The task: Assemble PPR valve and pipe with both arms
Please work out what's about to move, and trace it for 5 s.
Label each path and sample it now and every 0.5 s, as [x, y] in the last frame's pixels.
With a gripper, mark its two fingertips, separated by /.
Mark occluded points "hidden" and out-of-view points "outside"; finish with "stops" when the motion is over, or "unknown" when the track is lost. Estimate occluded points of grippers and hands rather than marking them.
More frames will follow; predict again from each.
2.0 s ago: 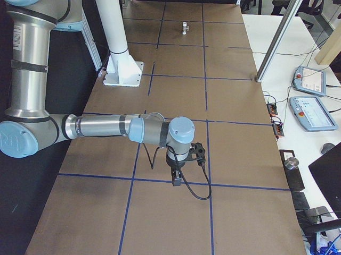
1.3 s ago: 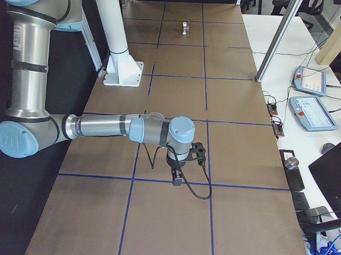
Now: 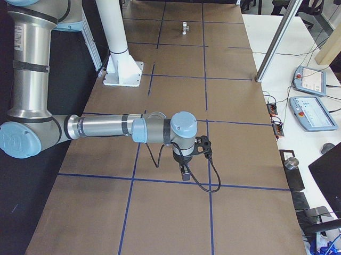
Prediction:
white PPR valve: [185, 28] [185, 28] [185, 28] [185, 28] [185, 28] [185, 28] [188, 29] [190, 29] [189, 43] [188, 57] [187, 67]
robot's left gripper: [190, 5]/[187, 9] [187, 16]/[186, 20] [184, 23]/[183, 28] [182, 28]/[181, 32] [181, 29]/[180, 34] [180, 32]/[179, 35] [181, 32]/[180, 34] [185, 33]/[184, 35] [189, 42]/[188, 44] [186, 58]/[185, 61] [182, 70]/[181, 74]

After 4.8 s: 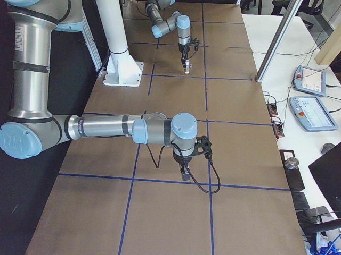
robot's left gripper: [183, 68]/[183, 71] [181, 72]/[180, 75] [181, 70]/[180, 76] [184, 62]/[182, 68] [193, 41]/[190, 47] [198, 16]/[195, 21] [188, 2]/[187, 6] [185, 1]/[184, 5] stops
robot's right gripper: [180, 158]/[184, 177] [180, 158]/[184, 177] [180, 158]/[184, 177] [180, 158]/[184, 177] [181, 155]/[185, 173] [187, 146]/[192, 163] [188, 128]/[190, 143] [180, 126]/[182, 141] [177, 135]/[179, 149] [175, 137]/[179, 148] [175, 138]/[178, 149]

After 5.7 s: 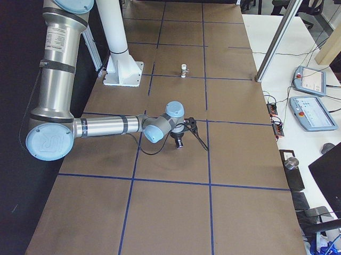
small metal pipe fitting: [178, 145] [186, 134] [196, 105] [195, 80] [189, 68] [188, 63] [186, 60] [185, 61] stops
robot's right gripper: [177, 143]/[179, 146] [185, 131]/[187, 135] [196, 102]/[198, 105] [194, 78]/[196, 81] [185, 62]/[187, 65] [184, 56]/[186, 58] [185, 57]/[187, 59] [183, 59]/[185, 61] stops

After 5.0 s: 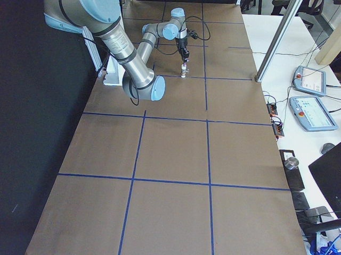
robot's right gripper: [184, 60]/[185, 62] [183, 61]/[185, 62] [182, 62]/[184, 63] [182, 62]/[183, 63] [181, 63]/[183, 64] [181, 63]/[183, 64] [181, 63]/[183, 64] [182, 63]/[184, 65] [181, 63]/[184, 65] [181, 59]/[186, 64] [193, 60]/[199, 67]

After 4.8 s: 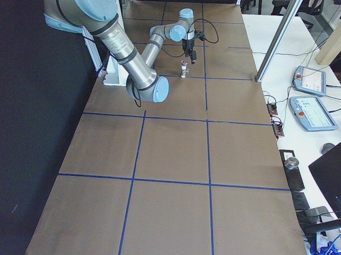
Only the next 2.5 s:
robot's right gripper: [187, 58]/[193, 64] [207, 71]/[214, 79] [220, 101]/[229, 112] [202, 140]/[209, 156] [177, 167]/[180, 185] [177, 167]/[180, 185]

